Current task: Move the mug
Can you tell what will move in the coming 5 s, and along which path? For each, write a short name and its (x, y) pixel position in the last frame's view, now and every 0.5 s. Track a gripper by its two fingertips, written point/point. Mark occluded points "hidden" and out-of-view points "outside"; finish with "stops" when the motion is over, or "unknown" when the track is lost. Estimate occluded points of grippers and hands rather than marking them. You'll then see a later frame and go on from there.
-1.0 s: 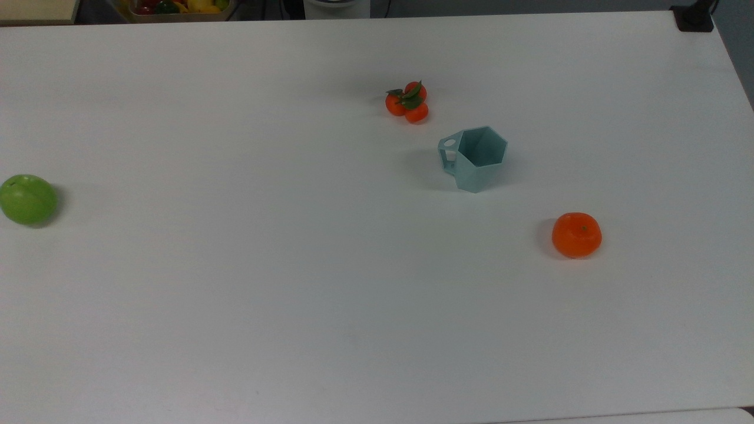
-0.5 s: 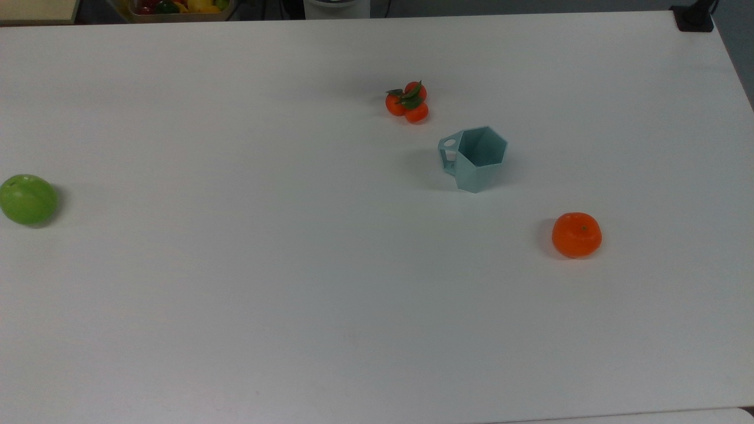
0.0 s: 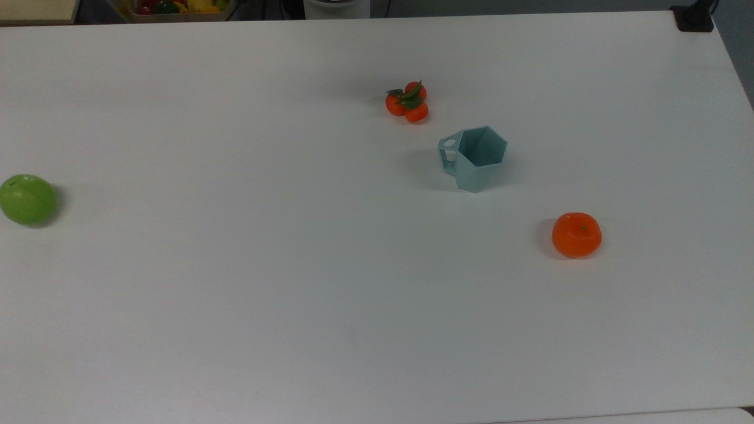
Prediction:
gripper: (257, 4)/outside (258, 8)/outside (278, 31)/(338, 7) (348, 55)/(392, 26) (399, 92)/(429, 67) (423, 127)/(448, 103) (436, 151)/(457, 128) (438, 157)/(453, 139) (442, 154)/(449, 146) stops

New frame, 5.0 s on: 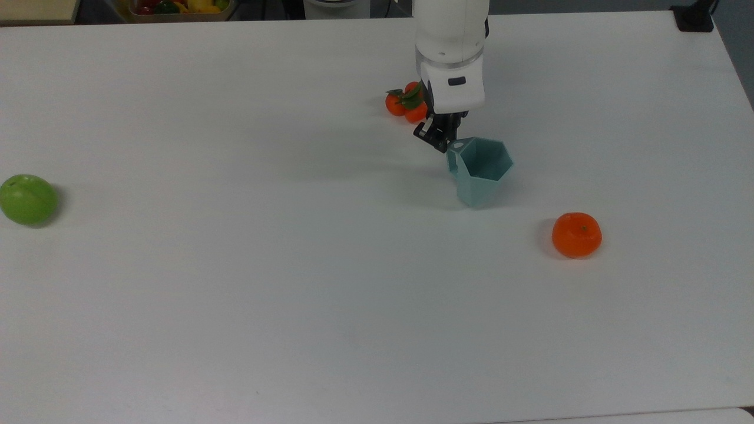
teal hexagonal mug: (479, 171) (467, 135) (417, 81) (337, 48) (279, 67) (270, 104) (266, 124) stops
gripper: (443, 150)/(451, 142) (427, 110)/(437, 102) (382, 49)/(394, 42) (309, 11)/(322, 5) (261, 29)/(274, 24) (256, 70)/(268, 67) (253, 92)/(265, 90) (254, 96)/(266, 94) (245, 97)/(274, 91) (227, 70)/(279, 61) (253, 10)/(316, 8)

